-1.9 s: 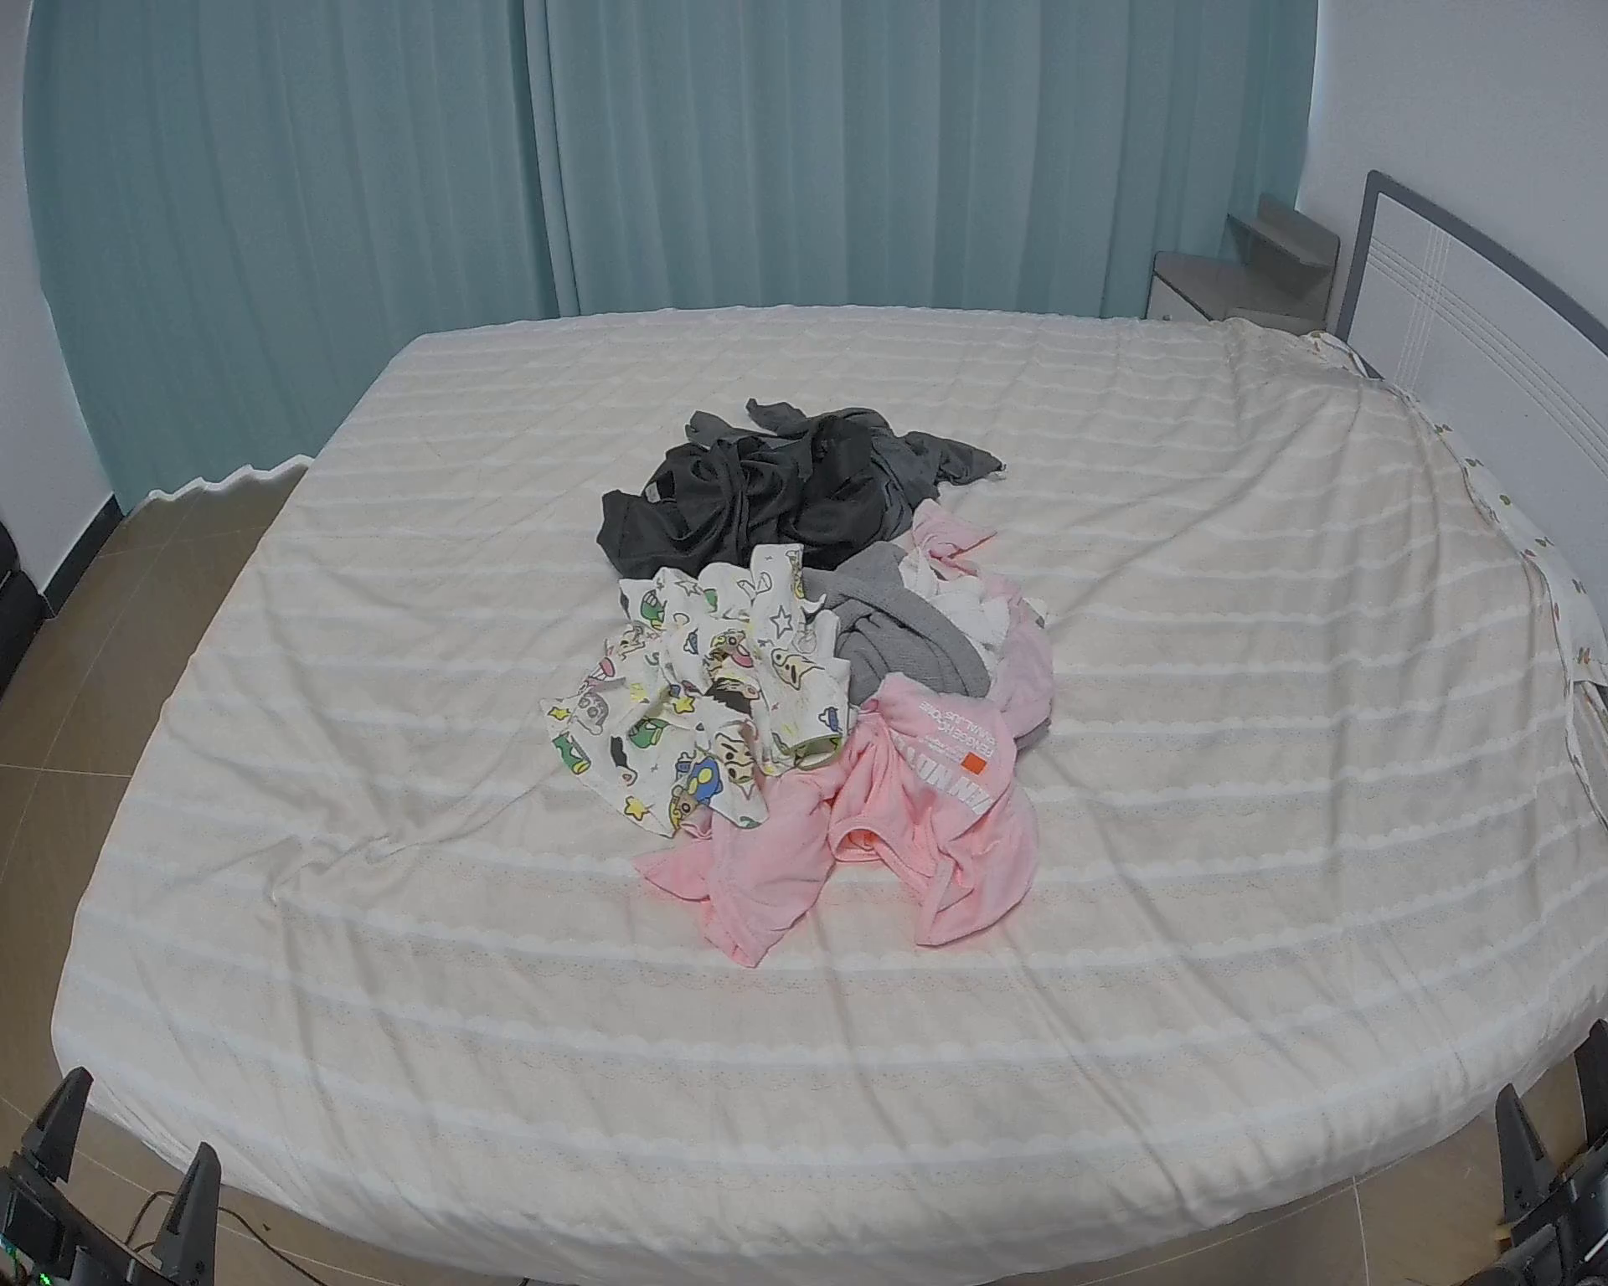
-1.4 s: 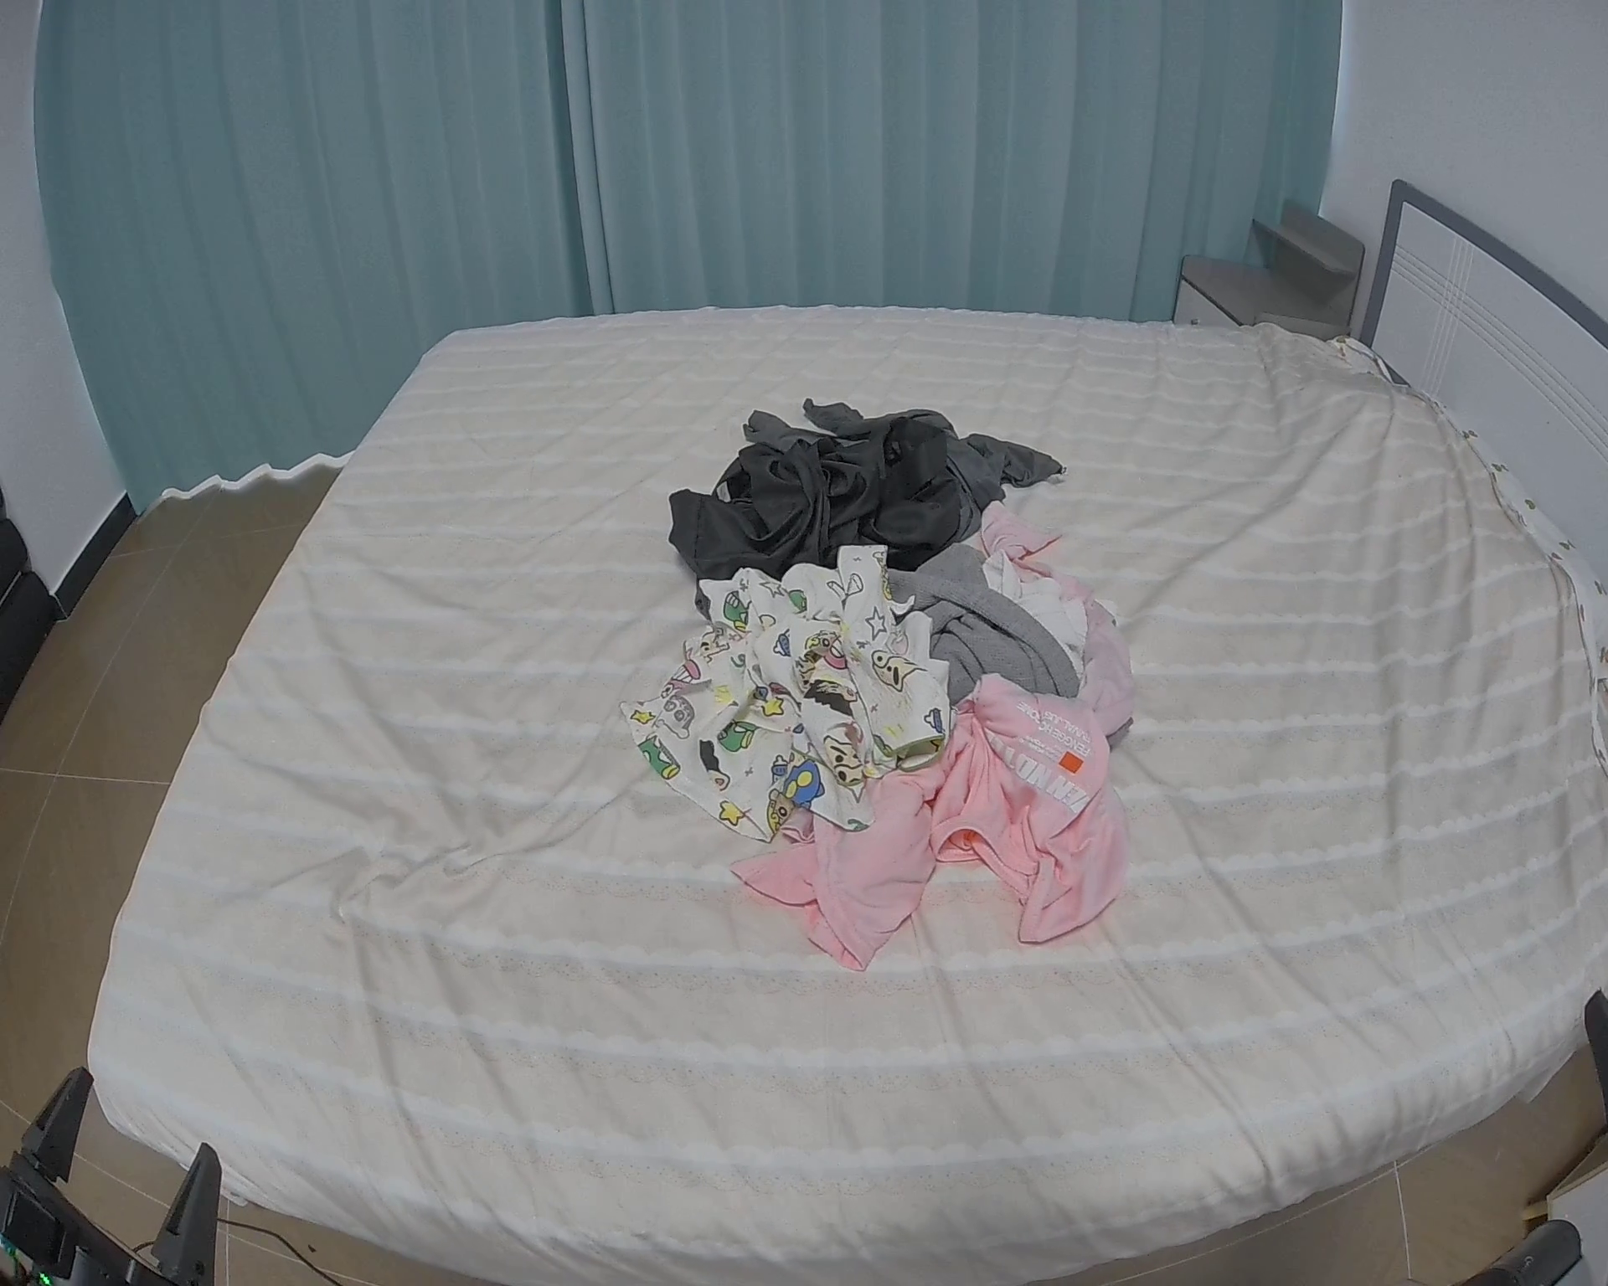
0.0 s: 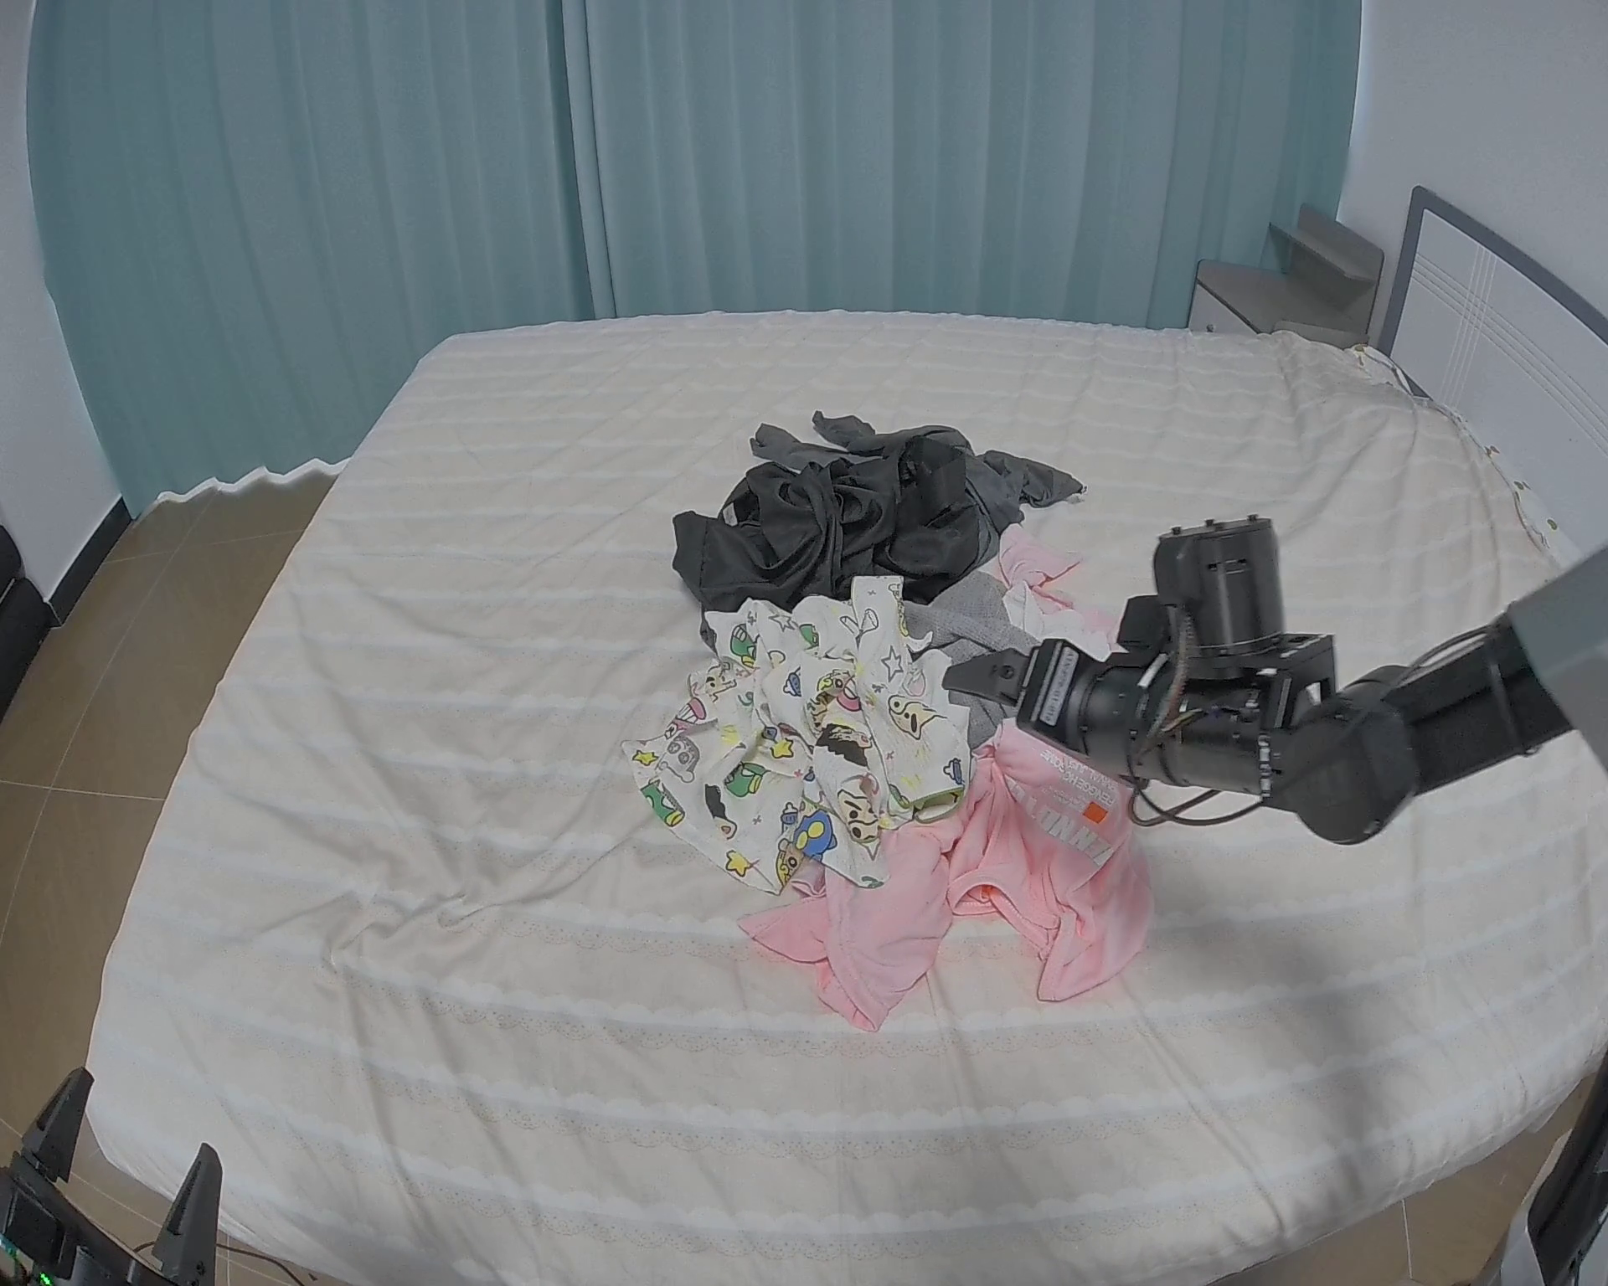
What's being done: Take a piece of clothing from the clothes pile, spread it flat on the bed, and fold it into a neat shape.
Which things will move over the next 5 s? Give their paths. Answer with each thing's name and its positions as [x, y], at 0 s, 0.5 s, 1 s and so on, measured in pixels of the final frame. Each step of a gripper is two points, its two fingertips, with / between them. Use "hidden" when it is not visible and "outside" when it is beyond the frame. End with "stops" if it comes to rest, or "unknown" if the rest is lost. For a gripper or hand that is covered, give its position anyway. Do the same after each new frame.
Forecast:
white cartoon-print pajama shirt: [807, 733] [807, 733] [807, 733] [807, 733] [823, 737] [926, 776] [1037, 798] [1093, 754] [1094, 668] [1095, 582] [1097, 550]
robot's left gripper: [86, 1082]/[203, 1156] [86, 1082]/[203, 1155] [86, 1082]/[203, 1156] [86, 1082]/[203, 1156] [86, 1082]/[203, 1156] [86, 1082]/[203, 1155] [86, 1081]/[203, 1155] [59, 1054]/[172, 1141] [57, 907]/[143, 1068] [390, 1053]/[472, 1224] [524, 1025]/[617, 1163]
robot's right gripper: [937, 666]/[1037, 723] [894, 712]/[992, 761] [856, 694]/[951, 735] [911, 728]/[916, 730] [970, 752]/[976, 754] [1124, 732]/[1129, 734] [1283, 635]/[1285, 639] [1389, 482]/[1389, 487] [1399, 209]/[1396, 218] outside/[1247, 1] outside

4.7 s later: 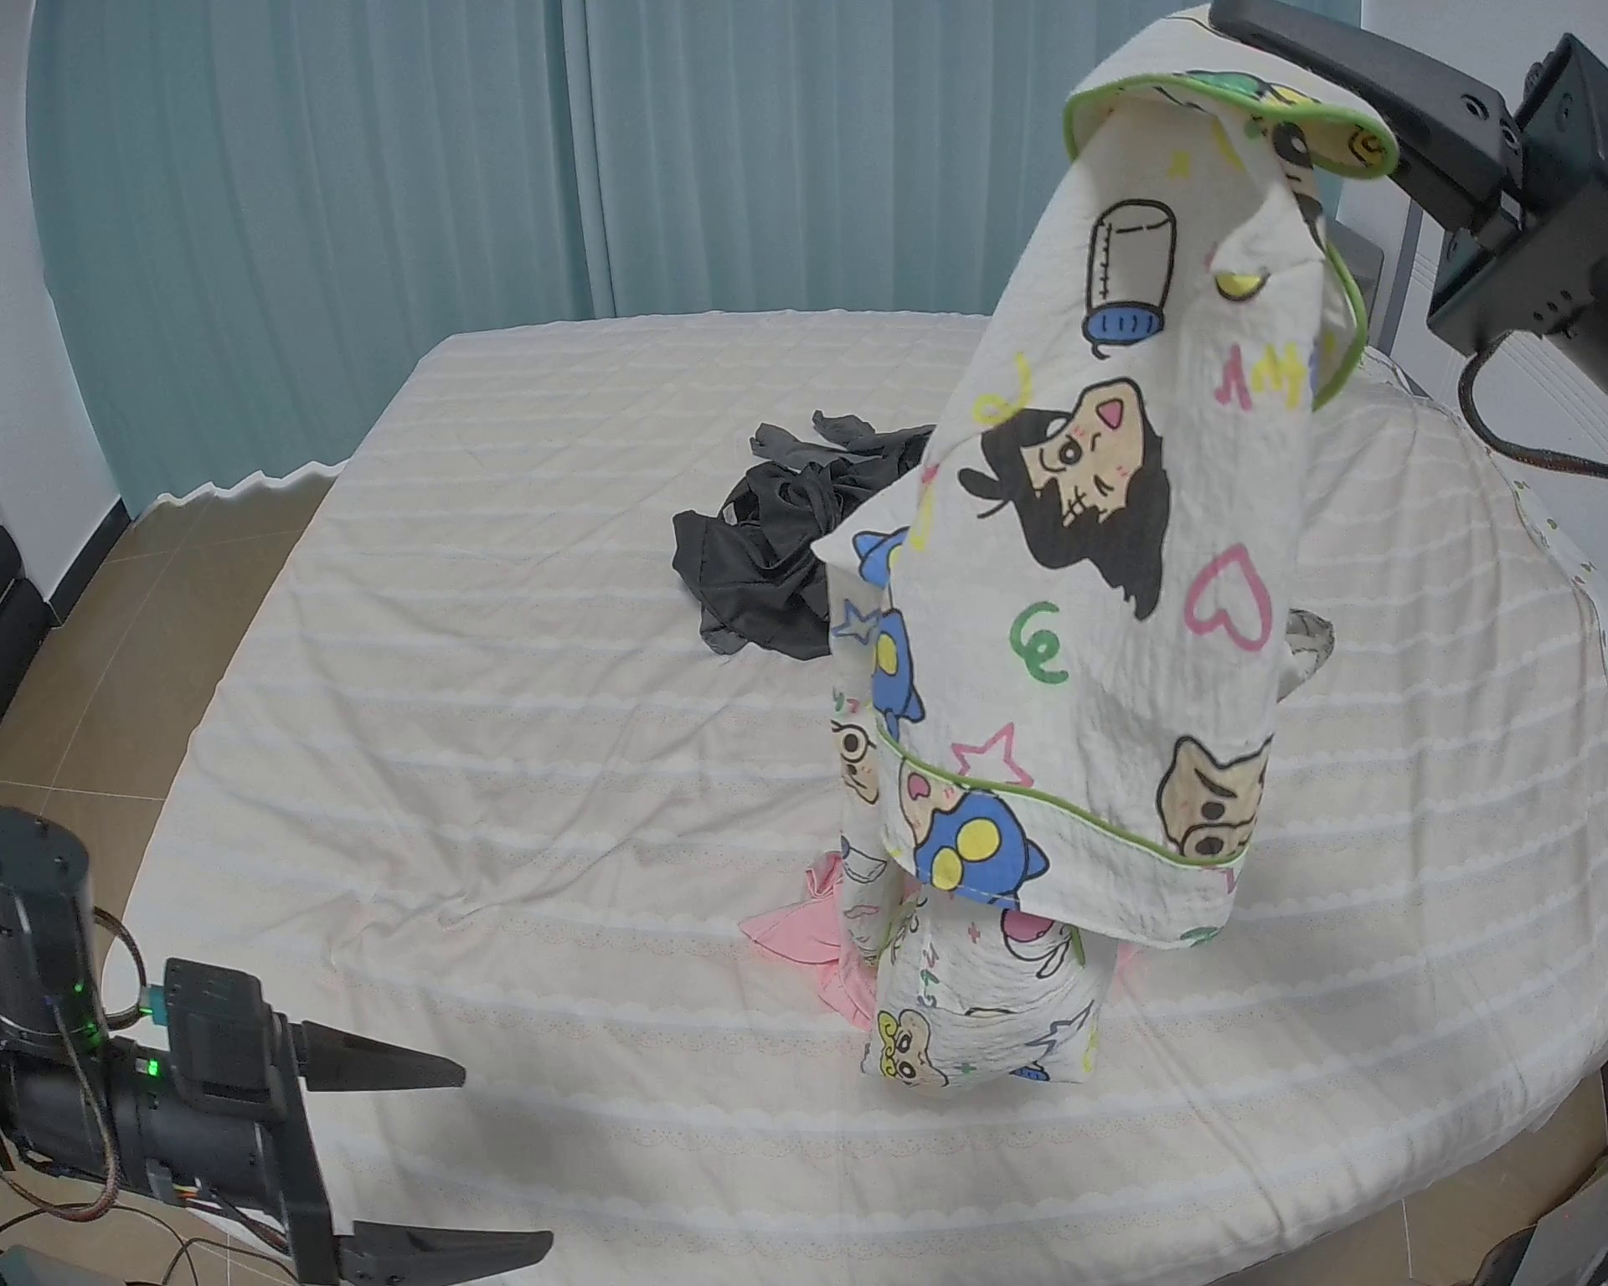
white cartoon-print pajama shirt: [1096, 548] [1098, 552] [1100, 557] [1079, 573] [1075, 576] [1069, 579] [1077, 586] [1088, 596] [1143, 732] [1112, 842] [1048, 783]
robot's left gripper: [462, 1079]/[543, 1240] [565, 1026]/[663, 1150] [656, 1056]/[772, 1158] [693, 946]/[844, 994] [742, 894]/[901, 910] [744, 891]/[892, 890] [724, 942]/[861, 944] [791, 958]/[799, 958] [762, 916]/[768, 916] [681, 764]/[688, 763] [571, 543]/[579, 541]
robot's right gripper: outside outside outside outside outside outside outside [1223, 1]/[1222, 14] [1390, 235]/[1389, 243] [1512, 479]/[1510, 484] [1568, 420]/[1567, 425]

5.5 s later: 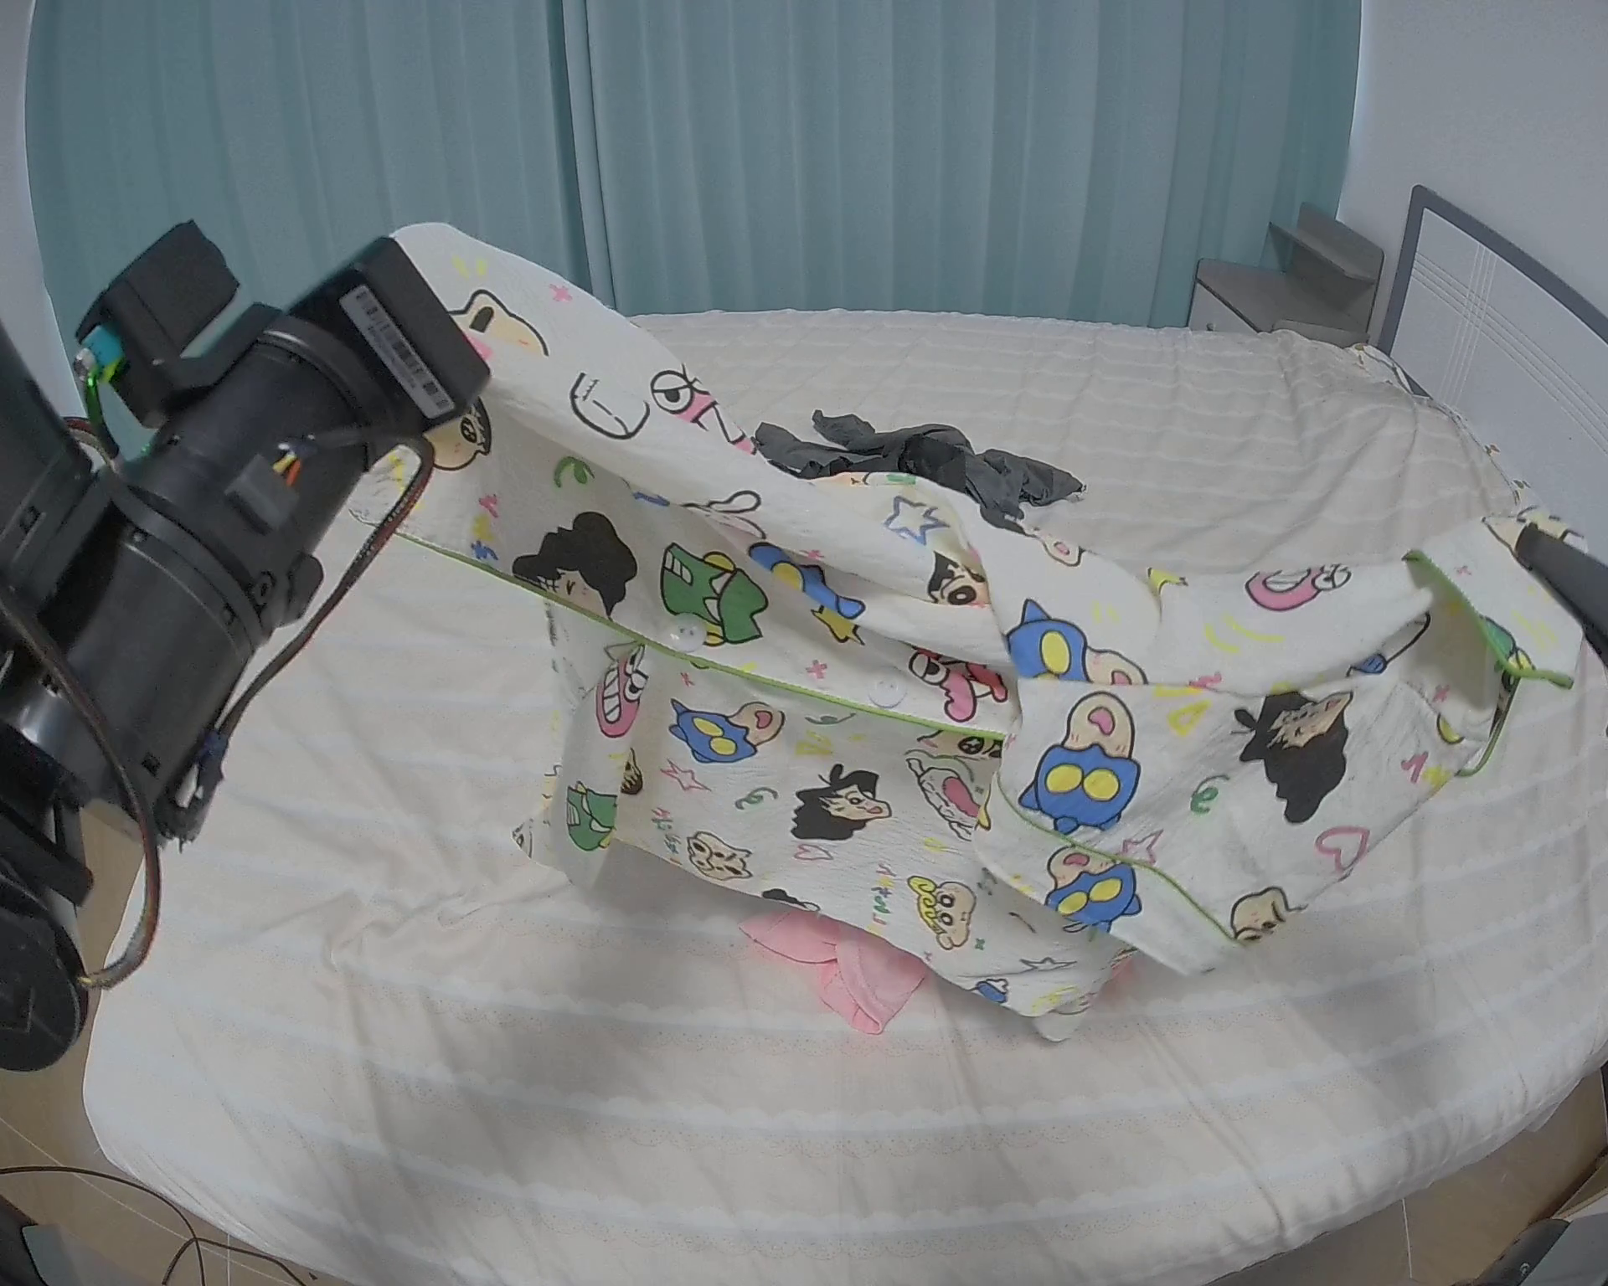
white cartoon-print pajama shirt: [935, 673] [921, 753] [918, 773] [916, 783] [914, 780] [915, 765] [930, 779] [944, 793] [955, 810] [957, 832] [960, 854]
robot's left gripper: [395, 232]/[403, 227] [380, 347]/[388, 342] [378, 377]/[386, 373] [368, 390]/[375, 385] [360, 391]/[367, 387] [363, 397]/[371, 393] [371, 406]/[378, 402] [375, 423]/[382, 419] [375, 452]/[383, 448] [360, 482]/[367, 478] [349, 485]/[356, 482]
robot's right gripper: [1524, 537]/[1523, 541] [1512, 556]/[1511, 560] [1513, 551]/[1512, 554] [1510, 553]/[1509, 557] [1503, 550]/[1501, 553] [1497, 551]/[1495, 555] [1498, 550]/[1497, 554] [1506, 552]/[1504, 556] [1537, 546]/[1535, 549] [1566, 614]/[1563, 616] [1558, 652]/[1556, 653]

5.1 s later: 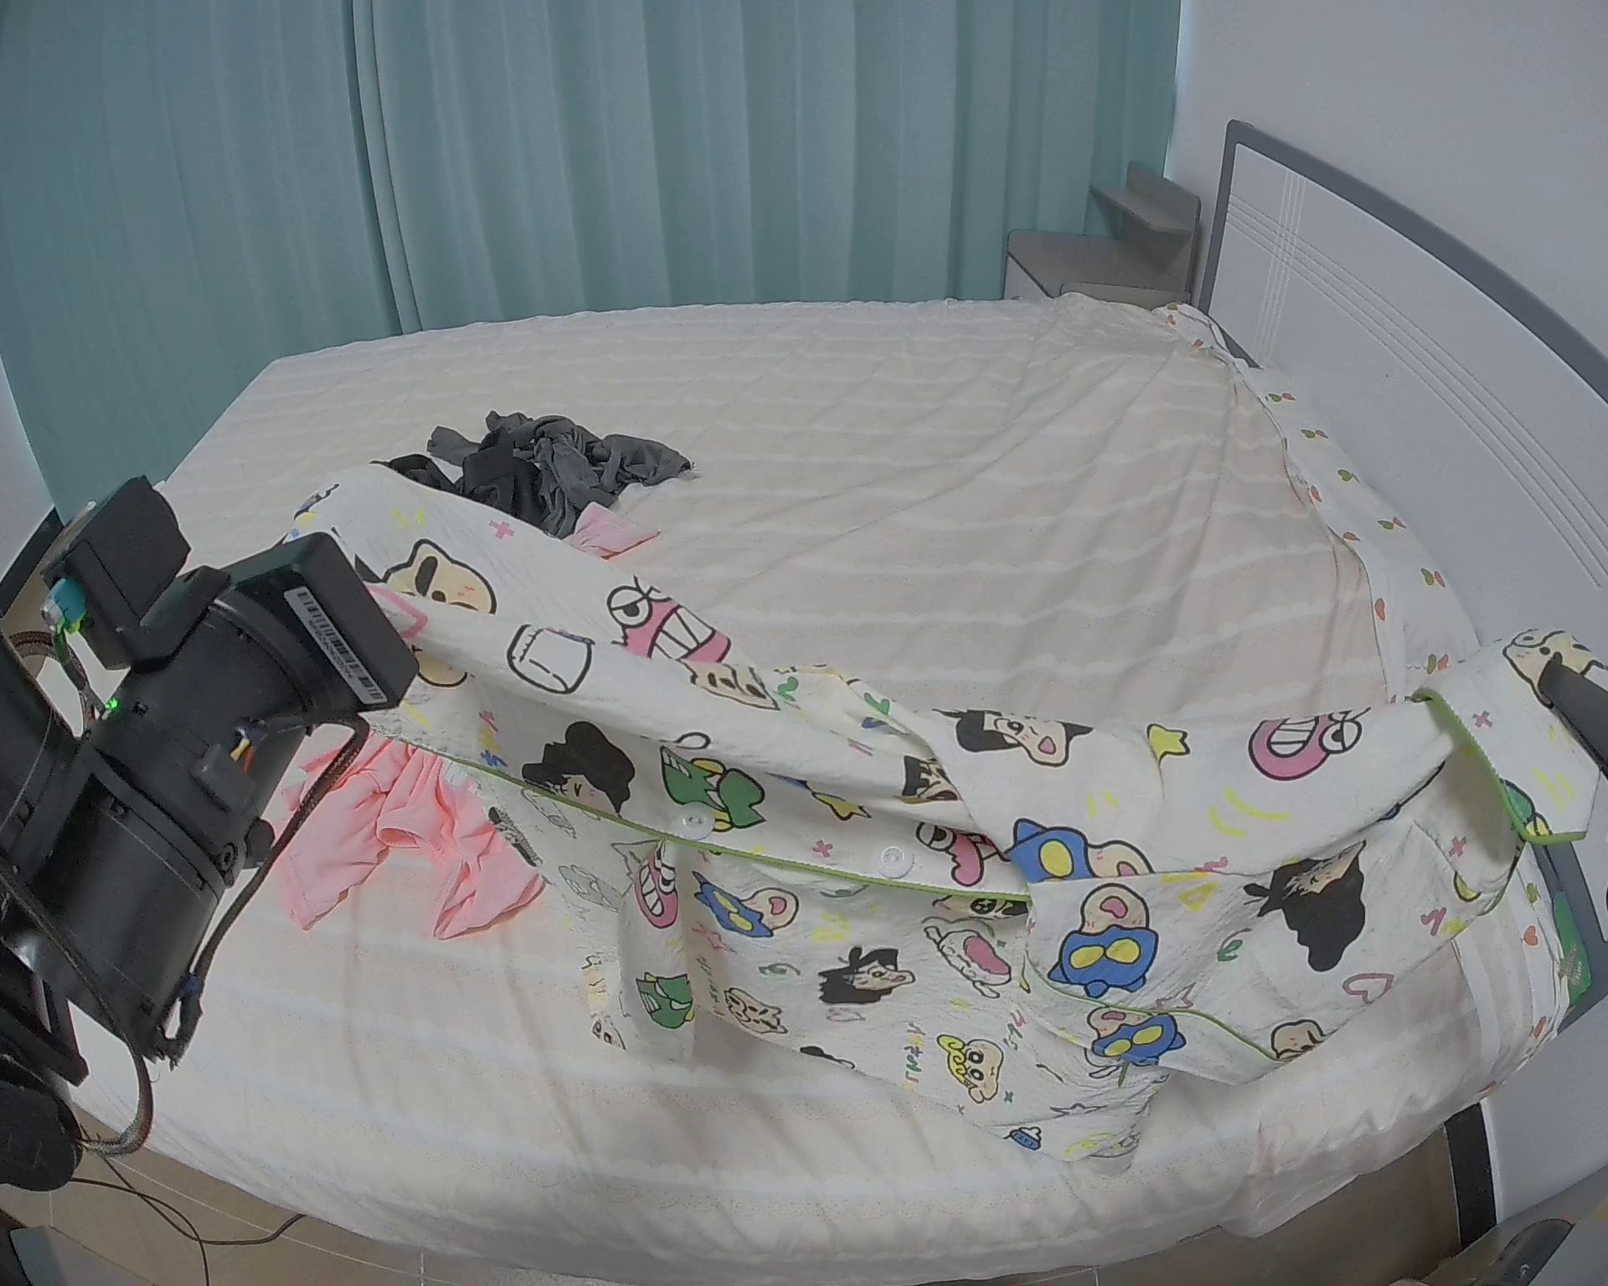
white cartoon-print pajama shirt: [960, 856] [975, 837] [975, 889] [946, 951] [934, 939] [929, 939] [927, 964] [925, 990] stops
robot's left gripper: [347, 484]/[354, 481] [347, 495]/[355, 492] [329, 560]/[336, 557] [351, 667]/[358, 666] [474, 716]/[482, 714] [570, 663]/[577, 662] [643, 700]/[649, 698] [669, 698]/[674, 696] [599, 718]/[703, 687] [515, 673]/[616, 628] [453, 744]/[553, 684]
robot's right gripper: [1560, 653]/[1557, 654] [1589, 647]/[1586, 648] outside [1492, 720]/[1490, 721] [1392, 668]/[1393, 670] [1328, 637]/[1330, 639] [1256, 650]/[1259, 652] [1220, 687]/[1223, 689] [1184, 681]/[1237, 724] [1256, 651]/[1292, 719] [1250, 690]/[1275, 777]

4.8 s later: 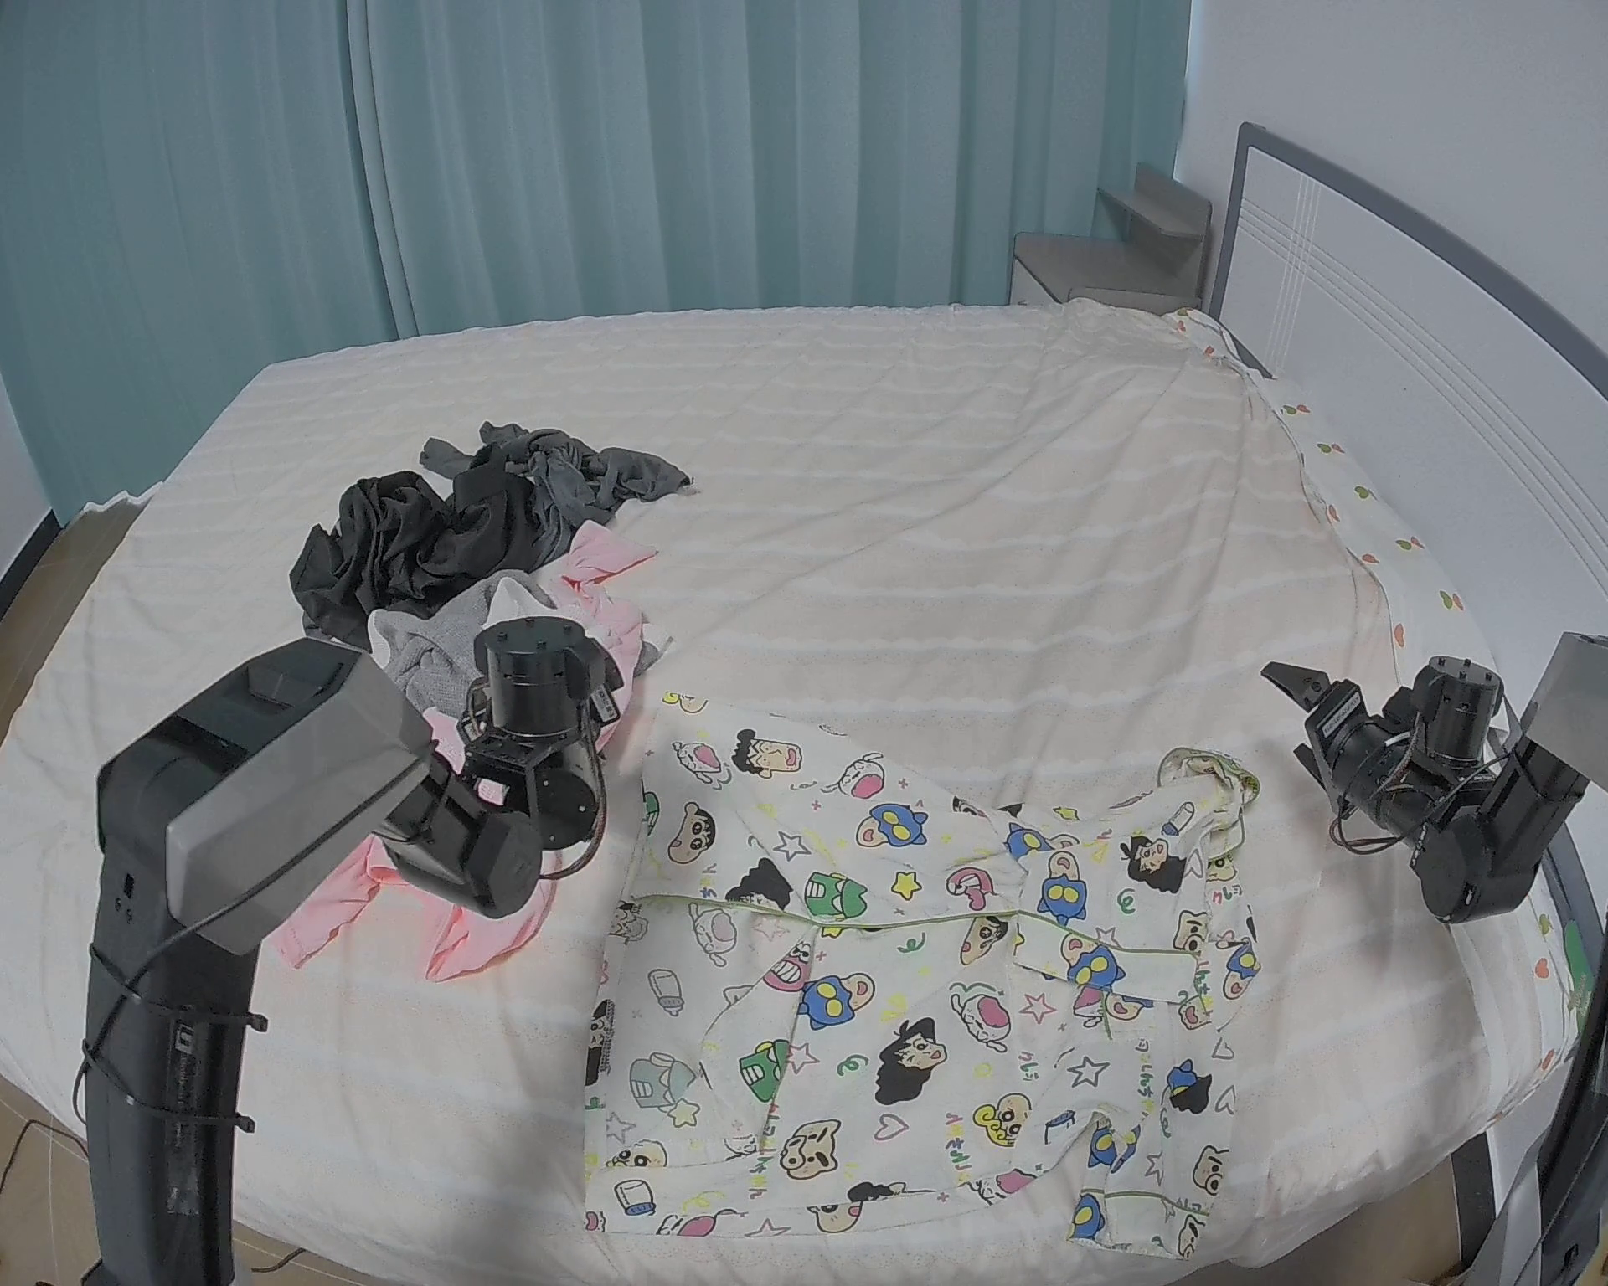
white cartoon-print pajama shirt: [920, 985] [920, 985] [920, 985] [920, 985] [920, 985] [920, 985] [920, 984] [921, 979] [928, 961] [932, 950] [934, 946]
robot's left gripper: [475, 705]/[576, 656] [440, 822]/[522, 728] [514, 903]/[553, 791] [543, 995]/[565, 889] [555, 1019]/[574, 909] stops
robot's right gripper: [1265, 669]/[1294, 747] [1197, 737]/[1220, 837] [1135, 872]/[1184, 956] [1118, 932]/[1184, 1001] [1108, 935]/[1175, 1003] [1140, 943]/[1162, 962] [1145, 857]/[1148, 860] [1121, 649]/[1123, 653] [1121, 571]/[1124, 574] [1149, 546]/[1151, 549] [1178, 523]/[1181, 526]

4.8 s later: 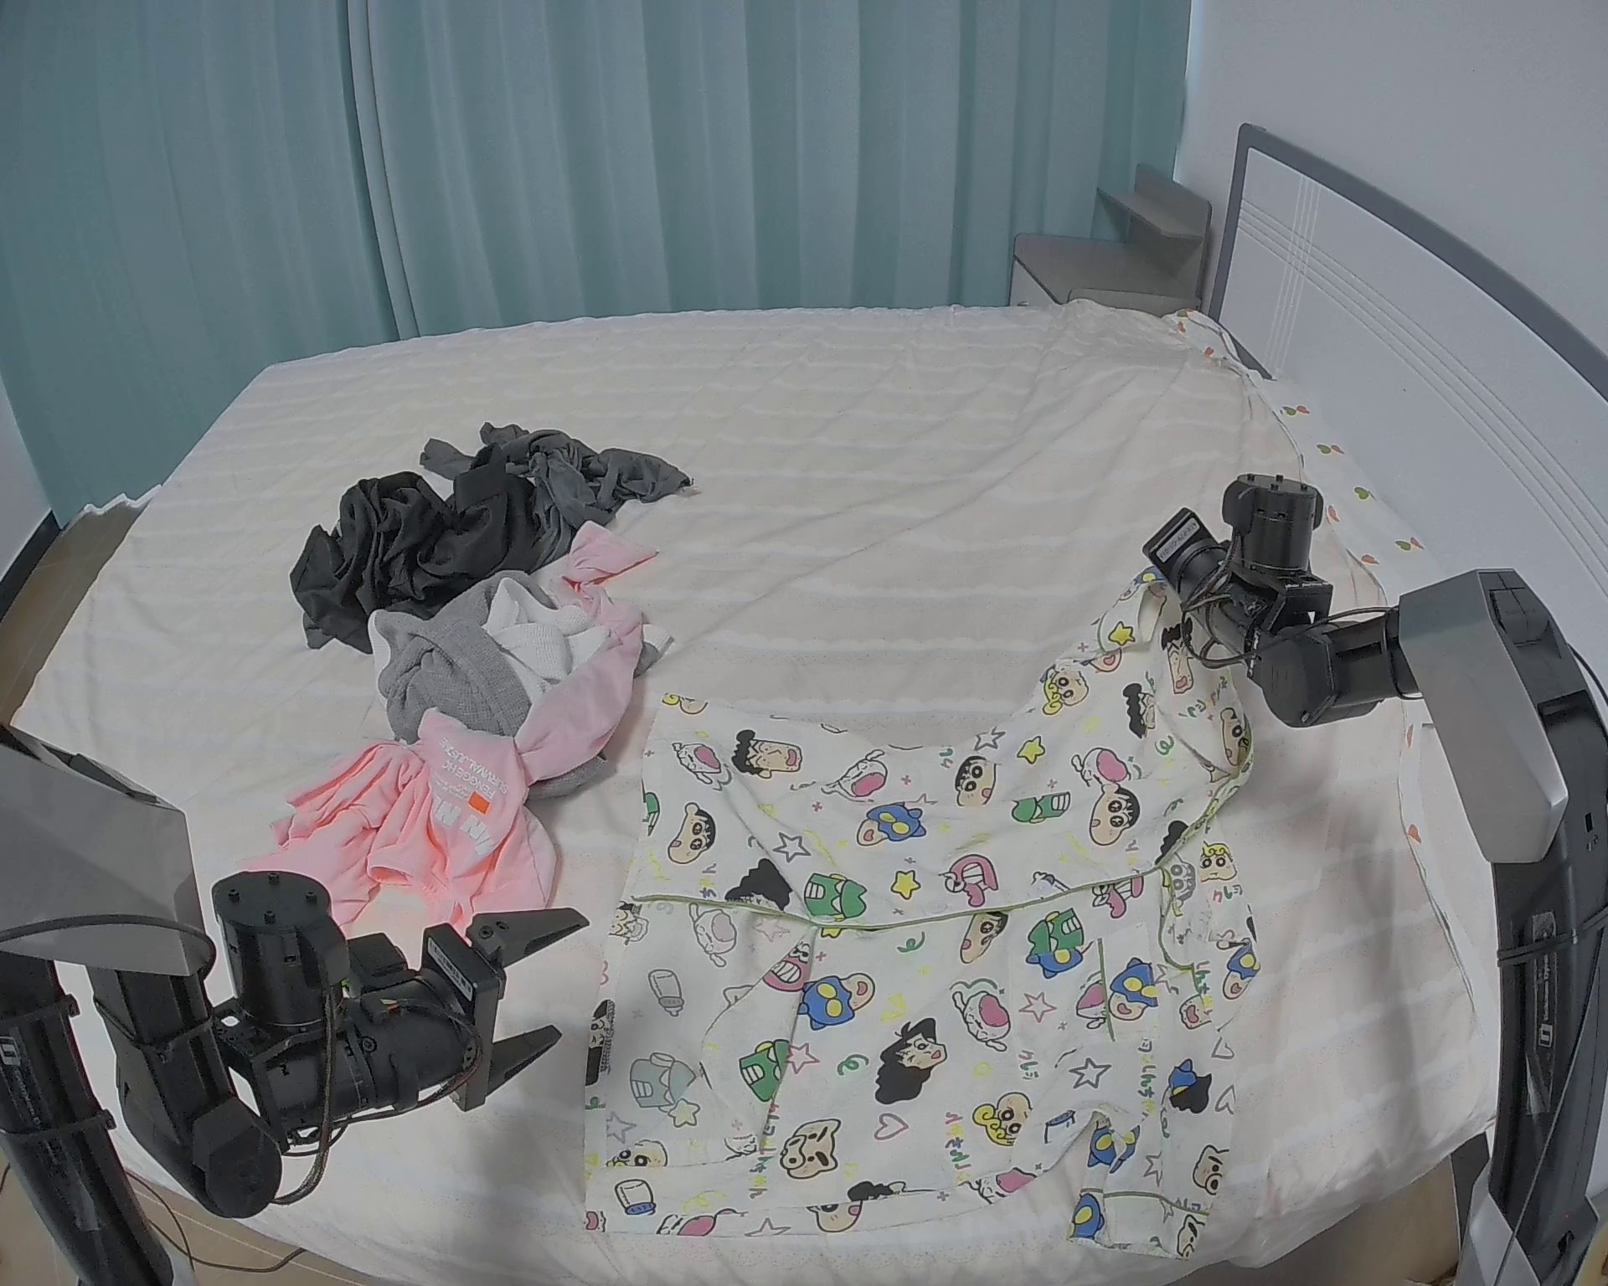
robot's left gripper: [552, 1027]/[572, 919] [552, 1026]/[572, 918] [552, 1026]/[573, 918] [554, 1027]/[575, 919] [558, 1030]/[580, 922] [565, 1033]/[589, 926] [565, 1031]/[589, 924] [564, 1030]/[587, 924] [563, 1029]/[586, 922] [569, 1032]/[593, 926] [620, 1053]/[665, 957]
robot's right gripper: [1168, 533]/[1170, 536] [1178, 524]/[1181, 528] [1153, 501]/[1211, 576] [1148, 591]/[1213, 661] [1159, 613]/[1231, 667] [1134, 644]/[1212, 687] [1185, 660]/[1189, 662] [1219, 575]/[1222, 577] [1207, 554]/[1240, 574] [1193, 614]/[1272, 662] [1264, 671]/[1341, 728]

